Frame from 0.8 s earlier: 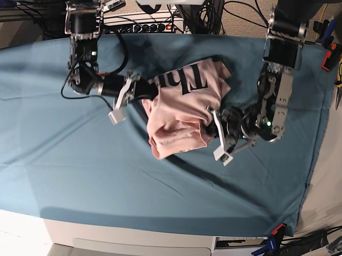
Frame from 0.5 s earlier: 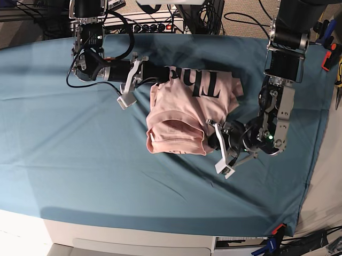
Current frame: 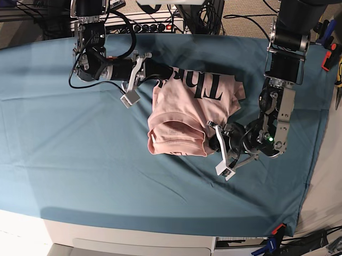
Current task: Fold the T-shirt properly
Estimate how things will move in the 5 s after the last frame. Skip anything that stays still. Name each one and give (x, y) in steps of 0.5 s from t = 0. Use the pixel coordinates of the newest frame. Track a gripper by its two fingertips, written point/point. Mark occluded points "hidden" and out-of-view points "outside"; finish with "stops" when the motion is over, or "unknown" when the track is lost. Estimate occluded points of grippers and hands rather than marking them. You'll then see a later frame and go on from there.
robot's left gripper: (214, 149)/(212, 147) (215, 149)/(213, 147) (233, 161)/(220, 153) (224, 167)/(223, 167) (221, 116)/(221, 115) (216, 102)/(216, 102) (219, 98)/(218, 98) (261, 124)/(261, 124) (330, 76)/(329, 76) (309, 1)/(308, 1) outside
robot's right gripper: (171, 65)/(171, 65) (149, 81)/(149, 81) (145, 87)/(144, 87) (164, 104)/(164, 104) (171, 115)/(171, 116) (166, 132)/(166, 132) (161, 135)/(161, 135) (117, 162)/(117, 162) (68, 90)/(68, 90) (46, 4)/(46, 4) outside

